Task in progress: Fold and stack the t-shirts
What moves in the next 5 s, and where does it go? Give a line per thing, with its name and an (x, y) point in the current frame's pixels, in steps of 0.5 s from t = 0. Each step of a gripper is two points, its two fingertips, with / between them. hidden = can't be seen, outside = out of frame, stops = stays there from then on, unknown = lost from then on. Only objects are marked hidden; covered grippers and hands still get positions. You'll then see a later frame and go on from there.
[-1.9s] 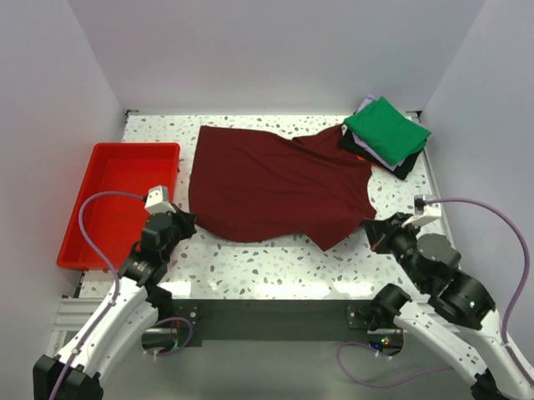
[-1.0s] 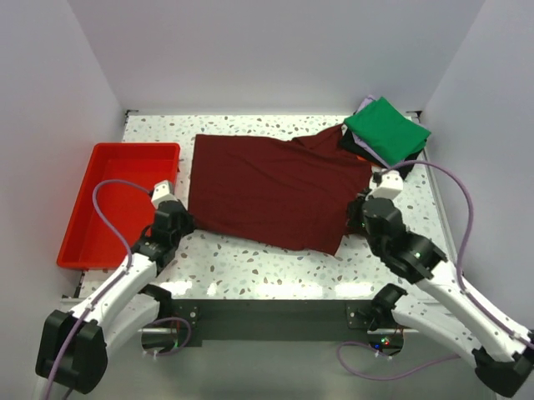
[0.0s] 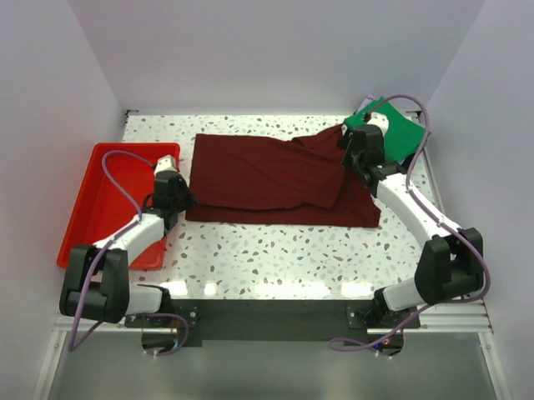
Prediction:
robot's left gripper: (192, 196)/(192, 196) (192, 193)/(192, 193) (191, 188)/(195, 186) (200, 177)/(217, 172) (214, 196)/(232, 192) (212, 195)/(231, 192) stops
robot's right gripper: (351, 156)/(351, 156) (354, 150)/(354, 150) (354, 151)/(354, 151) (338, 149)/(359, 155) (323, 189)/(334, 192) (318, 196)/(328, 198) (319, 199)/(323, 200) (319, 189)/(319, 189) (303, 176)/(303, 176) (295, 173)/(298, 173) (301, 174)/(318, 176)

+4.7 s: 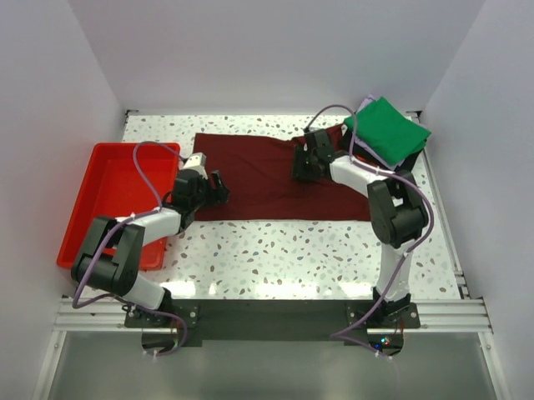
maroon t-shirt: (283, 177) (283, 177) (283, 177) (282, 176) (282, 176) (282, 176) (282, 176) (281, 177) (281, 185) (282, 194) (282, 195)
robot's left gripper: (210, 194)/(229, 191) (210, 194)/(229, 191) (211, 196)/(229, 192) (211, 196)/(229, 192) (211, 197)/(229, 193) (210, 198)/(229, 194) (210, 196)/(230, 194) (225, 200)/(243, 198) (218, 210)/(236, 206) (215, 224)/(234, 220) (219, 202)/(240, 199)
robot's right gripper: (293, 173)/(306, 174) (308, 175)/(325, 178) (302, 174)/(319, 178) (298, 176)/(314, 181) (298, 171)/(314, 175) (297, 158)/(314, 162) (302, 158)/(320, 162) (314, 196)/(333, 200) (315, 205)/(332, 212) (325, 230)/(343, 238) (320, 207)/(340, 213)

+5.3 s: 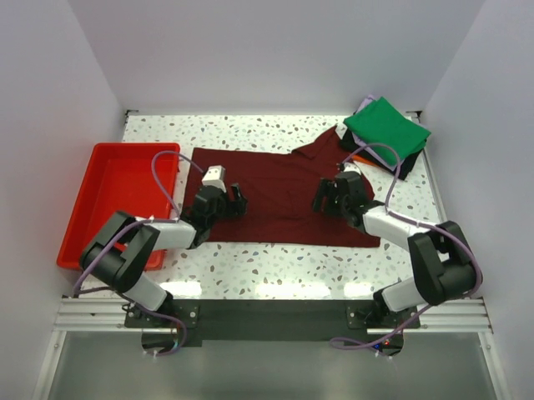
maroon t-shirt: (282, 195) (282, 199) (284, 211) (284, 216) (285, 217) (287, 224) (290, 237) stops
robot's left gripper: (226, 202)/(247, 200) (223, 211)/(244, 209) (221, 229)/(241, 227) (219, 220)/(242, 218) (222, 213)/(246, 211) (222, 218)/(245, 216) (226, 226)/(249, 225) (207, 192)/(232, 187) (202, 177)/(225, 172) (205, 174)/(228, 170) (206, 173)/(226, 168)
robot's right gripper: (314, 203)/(333, 207) (316, 212)/(336, 217) (323, 231)/(342, 239) (319, 213)/(339, 219) (317, 211)/(338, 217) (322, 218)/(344, 228) (333, 236)/(356, 247) (336, 183)/(360, 194) (348, 163)/(361, 171) (349, 162)/(356, 167) (351, 164)/(351, 164)

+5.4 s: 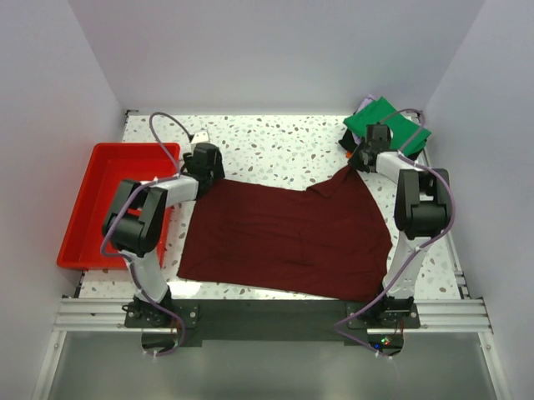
maroon t-shirt: (290, 238) (290, 238) (290, 238) (292, 228) (294, 215) (294, 216) (292, 221) (290, 226) stops
robot's left gripper: (200, 172)/(217, 168) (202, 174)/(212, 172) (207, 174)/(208, 174) (212, 167)/(212, 167) (216, 141)/(216, 141) (214, 160)/(214, 160) (206, 168)/(206, 168) (199, 175)/(199, 175) (197, 180)/(197, 180) (181, 198)/(199, 191) (202, 187)/(221, 183)
robot's right gripper: (352, 162)/(352, 162) (351, 162)/(351, 162) (351, 162)/(351, 162) (353, 146)/(353, 146) (353, 134)/(353, 134) (352, 163)/(352, 163) (359, 194)/(359, 194) (364, 206)/(364, 206) (365, 213)/(365, 213) (361, 228)/(363, 229) (333, 224)/(345, 226)

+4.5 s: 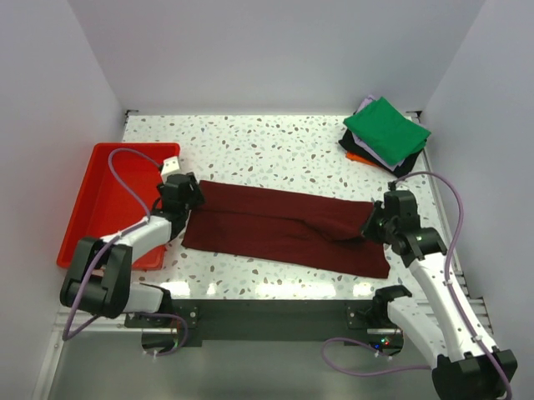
robot's left gripper: (181, 198)/(199, 191) (202, 187)/(222, 183) (210, 187)/(229, 184) stops
robot's right gripper: (361, 228)/(363, 229) (333, 224)/(344, 226) (301, 236)/(312, 236) (316, 240)/(329, 240) (332, 227)/(345, 229) (321, 220)/(332, 221) (320, 234)/(330, 234) (321, 234)/(330, 234) (320, 235)/(329, 236) (323, 238)/(332, 239) (326, 236)/(332, 237)

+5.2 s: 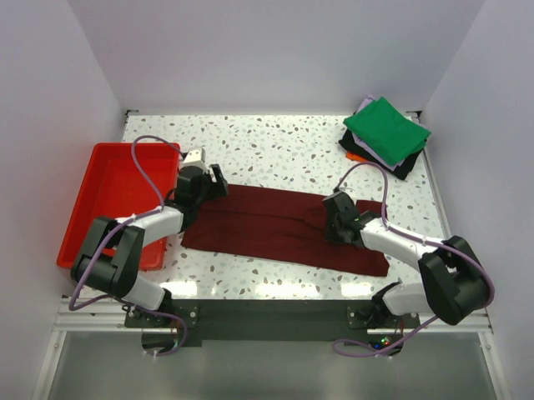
robot's right gripper: (328, 236)/(331, 236) (330, 232)/(330, 232) (321, 240)/(321, 240) (312, 249)/(312, 249) (298, 250)/(306, 250) (330, 234)/(352, 241) (346, 250)/(368, 261) (346, 250)/(361, 258) (350, 254)/(350, 254) (340, 251)/(340, 251) (343, 255)/(352, 259)

